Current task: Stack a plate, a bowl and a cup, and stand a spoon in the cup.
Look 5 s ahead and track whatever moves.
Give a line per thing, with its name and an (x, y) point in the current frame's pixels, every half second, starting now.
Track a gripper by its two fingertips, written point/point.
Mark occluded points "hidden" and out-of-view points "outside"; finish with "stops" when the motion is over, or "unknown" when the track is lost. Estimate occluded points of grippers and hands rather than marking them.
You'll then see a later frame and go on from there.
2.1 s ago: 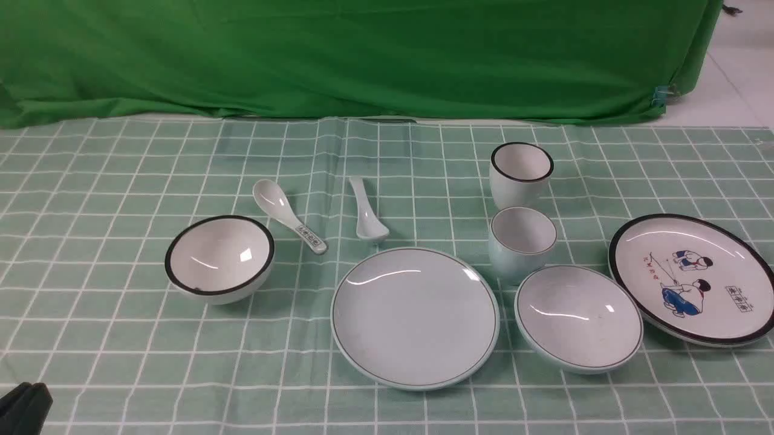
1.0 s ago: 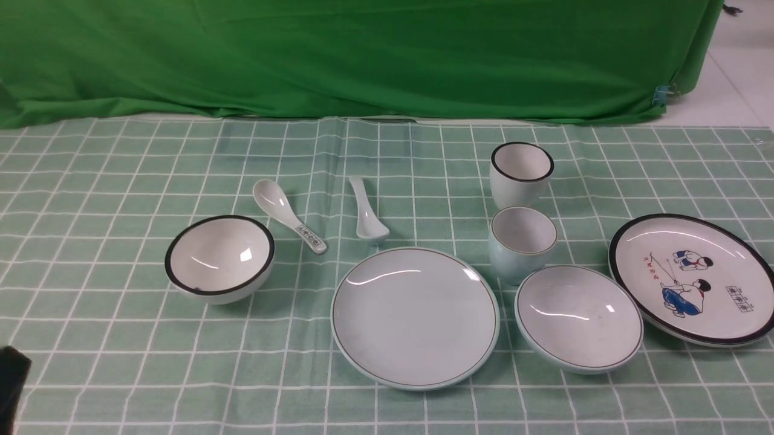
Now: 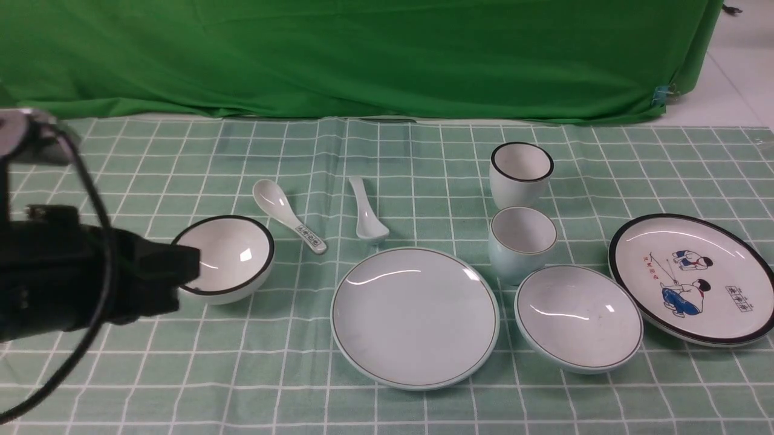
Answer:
pale blue shallow bowl: (578, 319) (578, 319) (578, 319) (578, 319) (578, 319) (527, 308) (447, 296) (426, 299) (421, 304) stops
robot's left gripper: (181, 267)/(183, 267) (239, 308)/(241, 309) (278, 252)/(280, 253) (209, 208)/(210, 210) (194, 209)/(196, 211) (192, 209)/(194, 211) (195, 229)/(196, 232) (193, 225)/(195, 228) (191, 233)/(193, 236) (191, 247)/(193, 249) (191, 247)/(192, 250)
robot's right gripper: outside outside (724, 341)/(734, 335) (555, 316)/(582, 285) (526, 357)/(548, 329) (505, 337)/(509, 330) (389, 320)/(393, 312) (377, 329)/(392, 303) (381, 284)/(407, 246) (528, 247)/(558, 223) (488, 239)/(515, 212)

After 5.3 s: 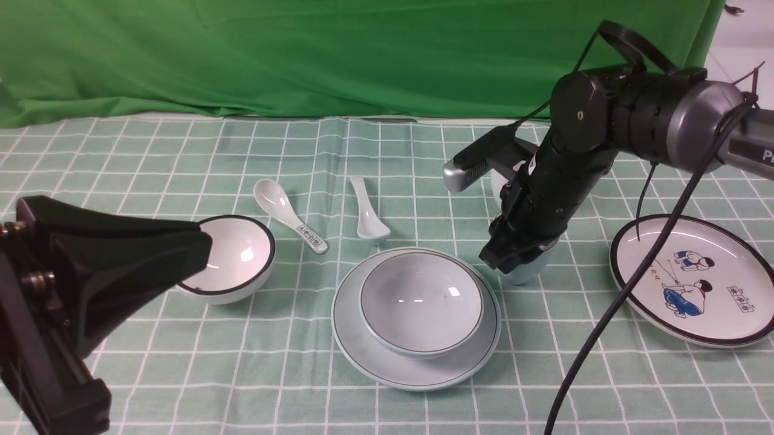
pale blue cup: (522, 244) (482, 259) (446, 274) (427, 283) stops
plain white spoon: (368, 210) (368, 210) (368, 210) (368, 210) (368, 210) (368, 210) (368, 210) (368, 210) (370, 211) (365, 213) (352, 217)
robot's left gripper: (191, 247)/(192, 250) (190, 248)/(192, 250) (191, 250)/(192, 252) (190, 251)/(192, 253) (209, 257)/(210, 259) (343, 221)/(344, 221) (381, 194)/(383, 195) (353, 180)/(374, 184) (351, 194)/(381, 199) (352, 195)/(382, 198) (356, 201)/(364, 202)
robot's right gripper: (497, 253)/(510, 238) (470, 220)/(474, 214) (408, 287)/(412, 280) (400, 294)/(405, 285) (387, 254)/(414, 218) (596, 171)/(600, 168) (727, 255)/(737, 245) (729, 285)/(740, 272) (724, 283)/(738, 268) stops

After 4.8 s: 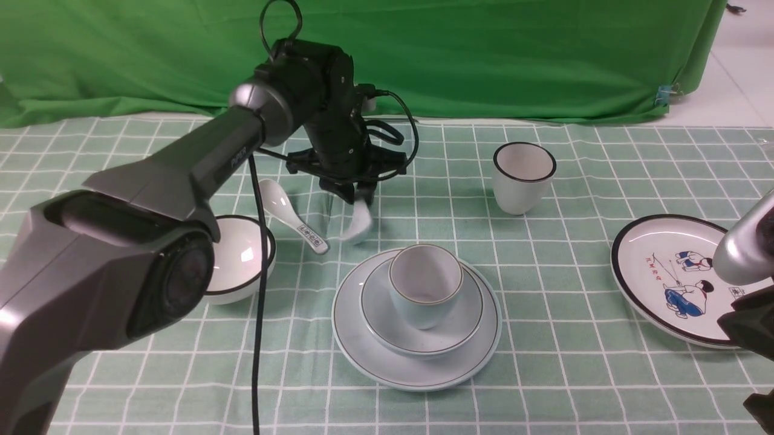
plain white spoon: (359, 214) (362, 195) (450, 65) (463, 73) (449, 135) (400, 142) (457, 194) (447, 226) (438, 242) (438, 251) (438, 255)
robot's left gripper: (354, 198)/(369, 201) (365, 168)/(372, 170) (490, 16)/(502, 19) (540, 14)/(553, 22) (497, 104)/(511, 113) (446, 138)/(456, 144) (506, 206)/(514, 213) (490, 230)/(498, 236) (475, 235)/(488, 244) (469, 200)/(505, 227) (279, 128)/(281, 130)
robot's right gripper: (722, 282)/(736, 266) (746, 271)/(761, 255) outside outside outside outside outside outside outside outside outside

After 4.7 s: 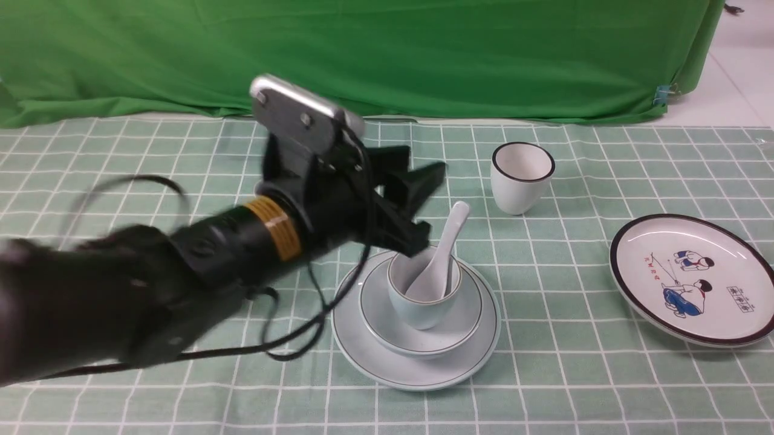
robot's left gripper: (439, 175)/(468, 196) (165, 180)/(166, 181) (139, 323)/(140, 324) (145, 337)/(146, 339) (145, 337)/(146, 339) (145, 337)/(146, 338) (145, 337)/(146, 338) (145, 337)/(146, 338) (75, 337)/(77, 338) (0, 394)/(2, 394) outside/(0, 392)

